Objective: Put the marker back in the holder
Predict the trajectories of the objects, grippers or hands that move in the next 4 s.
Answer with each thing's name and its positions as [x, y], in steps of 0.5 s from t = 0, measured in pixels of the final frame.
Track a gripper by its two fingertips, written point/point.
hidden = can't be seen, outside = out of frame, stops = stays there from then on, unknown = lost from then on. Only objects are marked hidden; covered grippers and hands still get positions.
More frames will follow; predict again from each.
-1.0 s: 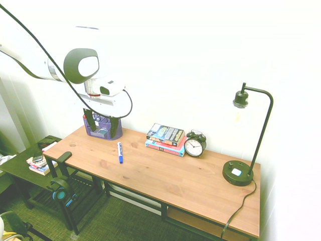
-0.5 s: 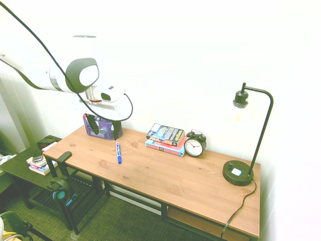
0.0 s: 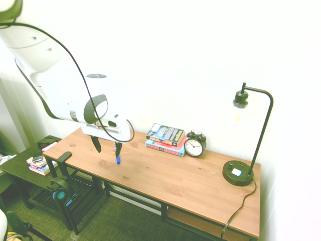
white marker with blue cap: [117, 153] [118, 153] [118, 153] [116, 153] [113, 154] [100, 134] [90, 116] [96, 115] [103, 114]
gripper: [117, 155]/[101, 151] [119, 161]/[103, 157] [123, 160]/[110, 157] [120, 159]/[111, 157] [113, 157]/[109, 156] [82, 135]/[81, 135] [85, 117]/[84, 116] [93, 105]/[93, 104] [99, 110]/[99, 109]

